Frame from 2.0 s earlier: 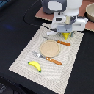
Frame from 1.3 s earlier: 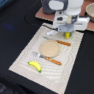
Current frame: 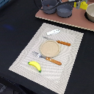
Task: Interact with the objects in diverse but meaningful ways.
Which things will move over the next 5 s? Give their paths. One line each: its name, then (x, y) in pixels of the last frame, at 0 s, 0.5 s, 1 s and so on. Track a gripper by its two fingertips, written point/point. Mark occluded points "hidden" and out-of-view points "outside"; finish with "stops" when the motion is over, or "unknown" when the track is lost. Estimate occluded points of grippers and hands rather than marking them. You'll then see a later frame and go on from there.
yellow cheese wedge: (81, 5) (76, 5) (73, 3) (72, 1) (71, 2) (70, 3) (67, 9) stops
gripper: (80, 5)/(85, 3) (76, 5)/(79, 2) (73, 3)/(75, 0) (72, 0)/outside (71, 2)/outside (70, 4)/(71, 1) (71, 3)/outside outside outside (74, 2)/outside (70, 13)/(75, 6)

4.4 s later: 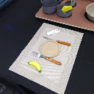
white toy fish: (54, 32) (54, 32) (54, 32) (54, 32) (54, 32) (54, 32) (54, 32) (54, 32) (54, 32) (59, 30) (58, 30)
gripper: (75, 0)/outside (71, 11)/(76, 4) (67, 20)/(72, 13) (63, 28)/(67, 20) (64, 26)/(63, 18) (62, 30)/(59, 21) (58, 33)/(54, 25) (56, 34)/(53, 28) (56, 33)/(54, 30) (62, 30)/(60, 27) (61, 30)/(59, 27)

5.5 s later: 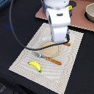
white toy fish: (51, 38) (43, 44) (37, 45) (34, 45) (31, 44) (31, 43) (33, 43) (33, 43) hidden hidden hidden
gripper: (55, 37)/(54, 33) (47, 44)/(46, 40) (41, 45)/(39, 41) (38, 45)/(35, 41) (35, 43)/(33, 40) (34, 41)/(32, 38) (36, 43)/(31, 37) (38, 45)/(32, 36) (35, 47)/(34, 36) (33, 53)/(38, 41) (35, 61)/(44, 50)

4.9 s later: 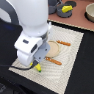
yellow toy banana: (35, 66) (35, 66) (35, 66) (35, 66) (34, 67) (40, 63) (44, 58) (47, 54) (50, 50) (52, 46) (52, 46)
gripper: (34, 59)/(43, 48) (34, 65)/(45, 55) (31, 67)/(41, 57) (29, 67)/(38, 60) (32, 65)/(34, 63) (37, 63)/(39, 60) (43, 50)/(45, 48) (49, 44)/(50, 42) (48, 48)/(49, 45) (48, 46)/(49, 44) (50, 43)/(52, 41)

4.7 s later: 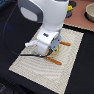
yellow toy banana: (52, 45) (51, 46) (51, 47) stops
gripper: (49, 45)/(51, 43) (50, 44)/(52, 42) (49, 46)/(50, 44) (54, 43)/(58, 37) (51, 38)/(55, 28) (45, 37)/(48, 27) (41, 38)/(43, 29) (36, 41)/(38, 32) (34, 44)/(36, 34) (33, 45)/(35, 35) (33, 47)/(35, 37)

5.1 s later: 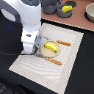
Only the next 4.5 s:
white toy fish: hidden hidden hidden (40, 17) (39, 4) (41, 0) hidden hidden hidden hidden
gripper: (32, 47)/(35, 38) (33, 45)/(34, 42) (39, 38)/(39, 34) (42, 17)/(41, 15) (41, 3)/(40, 0) outside outside outside outside outside

